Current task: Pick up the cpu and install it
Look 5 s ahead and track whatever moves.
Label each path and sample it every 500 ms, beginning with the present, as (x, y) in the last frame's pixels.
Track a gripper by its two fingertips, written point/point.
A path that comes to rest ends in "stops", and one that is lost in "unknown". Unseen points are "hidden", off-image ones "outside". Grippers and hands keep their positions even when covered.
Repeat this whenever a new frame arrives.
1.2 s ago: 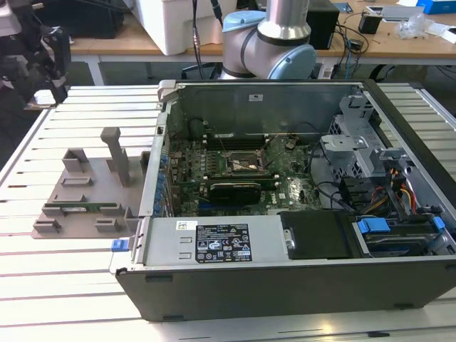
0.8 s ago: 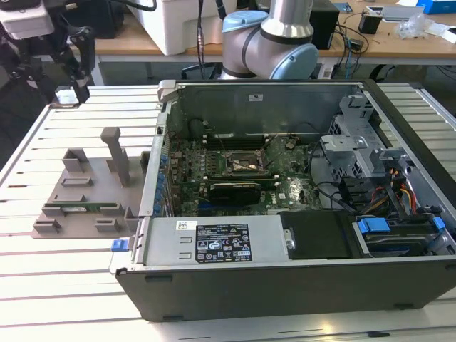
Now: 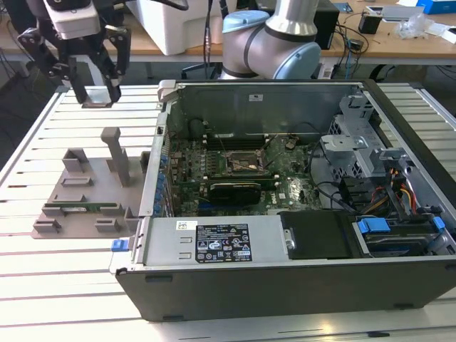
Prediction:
silver square CPU chip: (98, 98) (111, 98) (124, 98) (137, 98) (150, 98) (162, 98) (171, 98) (185, 101) (197, 104) (209, 109) (218, 113)
black two-finger gripper: (82, 102)/(115, 100) (95, 102)/(129, 100) (108, 102)/(142, 100) (121, 102)/(155, 100) (135, 102)/(168, 100) (146, 102)/(179, 100) (155, 102)/(188, 100) (169, 105)/(201, 104) (181, 109)/(214, 108) (193, 113)/(224, 112) (203, 116)/(233, 116)

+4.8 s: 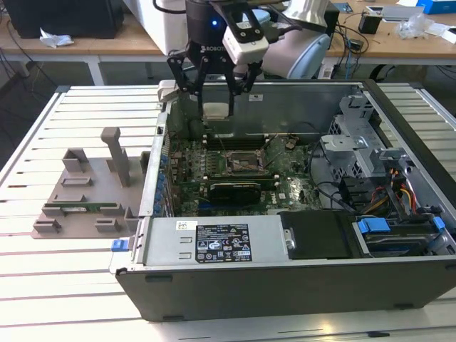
silver square CPU chip: (215, 112) (221, 114) (227, 117) (233, 119) (238, 122) (242, 125) (245, 130) (247, 134) (247, 135) (247, 138) (247, 140)
black two-finger gripper: (200, 115)/(231, 115) (206, 118)/(236, 117) (213, 120)/(242, 120) (219, 123)/(248, 122) (225, 125)/(254, 125) (229, 129)/(257, 129) (232, 134)/(260, 134) (234, 138)/(261, 138) (234, 139)/(261, 139) (234, 141)/(261, 142) (234, 143)/(261, 144)

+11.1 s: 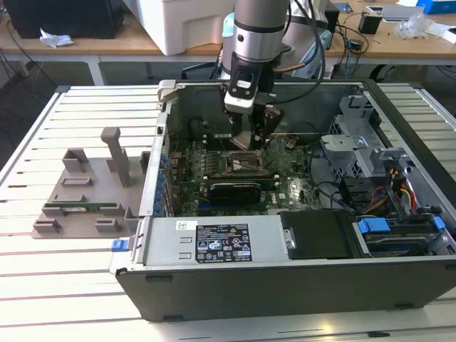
black two-finger gripper: (235, 138)/(255, 148) (236, 137)/(254, 148) (237, 137)/(254, 149) (238, 136)/(253, 149) (238, 136)/(253, 149) (239, 135)/(252, 150) (240, 135)/(251, 150) (241, 135)/(250, 150) stops

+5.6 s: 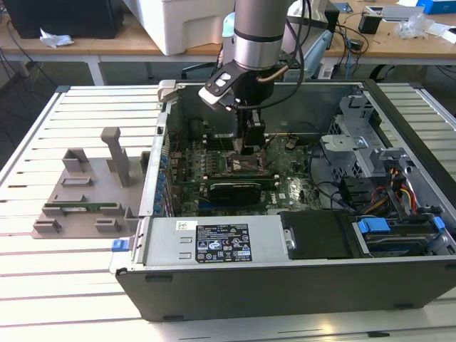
silver square CPU chip: (244, 145) (244, 148) (244, 151) (244, 155) (244, 158) (244, 160) stops
black two-finger gripper: (245, 139)/(247, 154) (245, 142)/(247, 157) (246, 145)/(246, 160) (246, 148)/(246, 163) (246, 151)/(245, 165) (247, 153)/(245, 167) stops

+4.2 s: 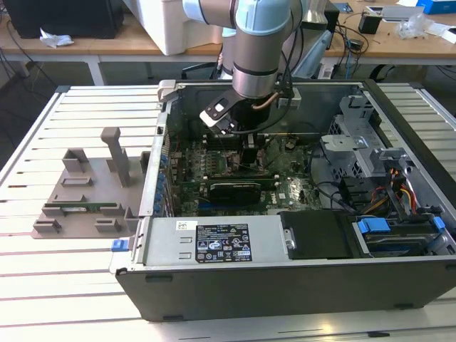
black two-finger gripper: (247, 156)/(244, 170) (247, 156)/(244, 171) (247, 155)/(244, 171) (247, 153)/(244, 170) (247, 151)/(244, 168) (248, 149)/(245, 166) (249, 147)/(246, 164) (250, 144)/(248, 160) (252, 133)/(249, 149) (253, 123)/(250, 139) (254, 112)/(251, 128)

